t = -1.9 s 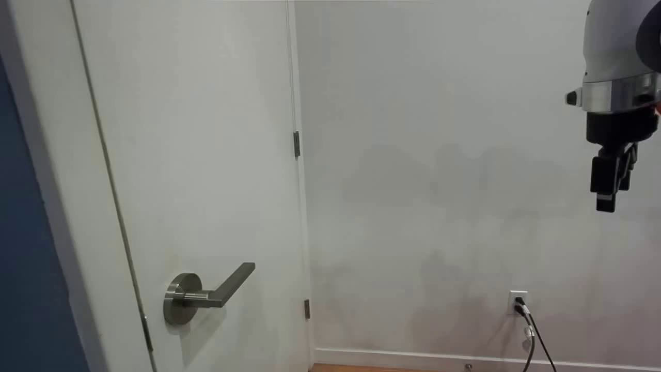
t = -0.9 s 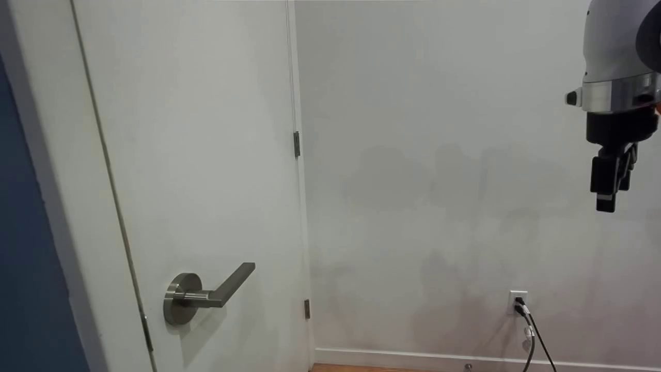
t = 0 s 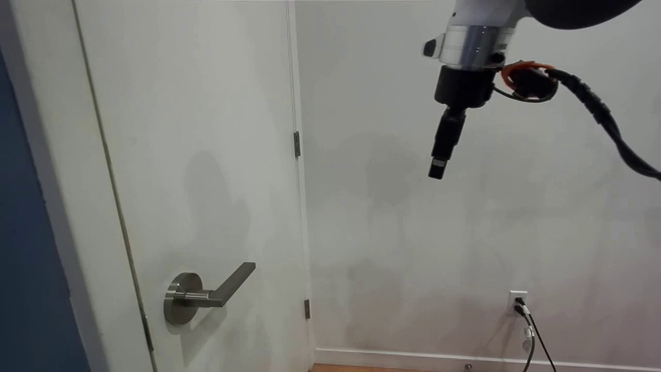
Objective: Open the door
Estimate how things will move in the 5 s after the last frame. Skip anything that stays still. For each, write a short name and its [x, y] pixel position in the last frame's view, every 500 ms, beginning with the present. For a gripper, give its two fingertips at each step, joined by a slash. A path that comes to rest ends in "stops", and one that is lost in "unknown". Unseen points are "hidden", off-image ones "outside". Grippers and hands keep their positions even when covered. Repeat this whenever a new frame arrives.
gripper: [443, 156]/[435, 175] [414, 159]/[406, 177] [382, 181]/[369, 196] [322, 213]/[301, 218] [290, 229]/[270, 222] [285, 236]/[263, 223] [266, 266]/[241, 240] [256, 294]/[233, 260] [258, 312]/[235, 275] [252, 319]/[230, 277] [244, 327]/[220, 284]

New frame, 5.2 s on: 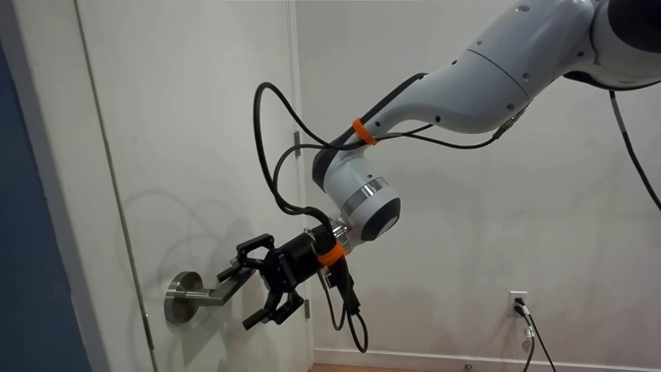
gripper: [245, 326]/[220, 283] [246, 311]/[222, 269] [233, 290]/[217, 257] [233, 305]/[219, 278] [236, 293]/[231, 281] [244, 287]/[235, 265] [239, 277]/[236, 269] [239, 281]/[236, 271] [234, 295]/[232, 284] [232, 303]/[231, 292] [229, 305]/[230, 294]

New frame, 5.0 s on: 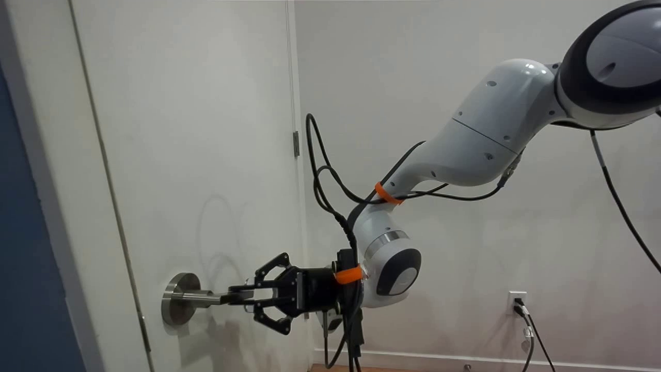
white door with lever handle: [205, 181] [205, 181] [205, 181] [208, 181] [229, 181] [269, 181] [318, 182] [348, 182] [363, 182] stops
gripper: [229, 305]/[230, 294] [231, 303]/[231, 292] [228, 313]/[230, 301] [233, 321]/[236, 310] [265, 320]/[268, 309] [321, 308]/[322, 297] [364, 283]/[363, 272] [389, 272]/[387, 261] [407, 267]/[399, 230] [425, 261]/[416, 216] [450, 273]/[432, 229]

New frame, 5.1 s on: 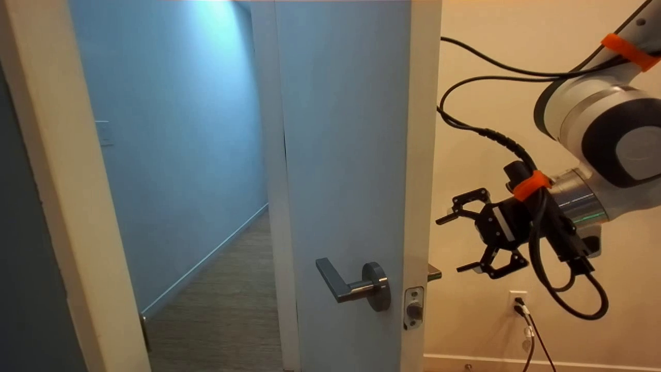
white door with lever handle: [360, 182] [355, 182] [347, 182] [337, 182] [327, 182] [316, 182] [306, 182] [297, 182] [287, 182] [281, 182] [280, 182]
gripper: [458, 269]/[439, 225] [508, 288]/[470, 241] [554, 302]/[501, 251] [559, 306]/[505, 256] [606, 318]/[535, 267] [641, 293]/[562, 245] [567, 233]/[505, 194] [535, 224]/[472, 180] [526, 199]/[463, 153] [488, 140]/[429, 82] [410, 106]/[336, 34]

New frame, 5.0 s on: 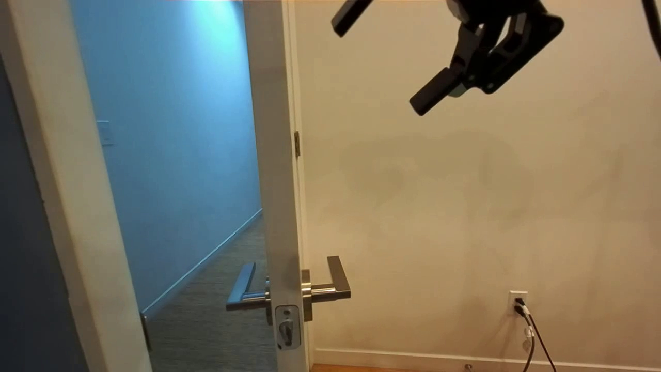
white door with lever handle: [280, 182] [280, 182] [280, 182] [280, 182] [280, 182] [300, 182] [323, 182] [354, 182] [382, 182] [396, 182] [405, 182]
gripper: [410, 106]/[336, 34] [384, 114]/[303, 44] [382, 74]/[292, 4] [349, 52]/[251, 4] [328, 84]/[248, 66] [330, 82]/[253, 71] [383, 114]/[312, 110] [454, 162]/[386, 166] [494, 184]/[427, 188] [513, 194]/[444, 186] [549, 222]/[477, 200]

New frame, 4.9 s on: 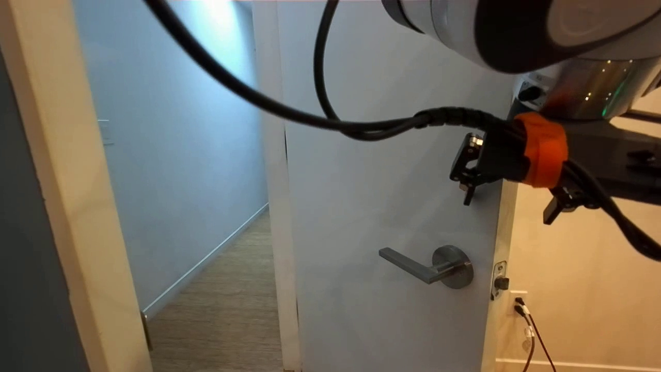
white door with lever handle: [402, 182] [412, 182] [417, 182] [421, 182] stops
gripper: [541, 217]/[469, 199] [573, 235]/[500, 210] [579, 221]/[510, 198] [577, 216]/[509, 193] [557, 178]/[500, 157] [562, 174]/[508, 152] [569, 166]/[520, 145] [556, 155]/[515, 135] [559, 158]/[521, 139] [555, 163]/[518, 143] [554, 167]/[518, 147]

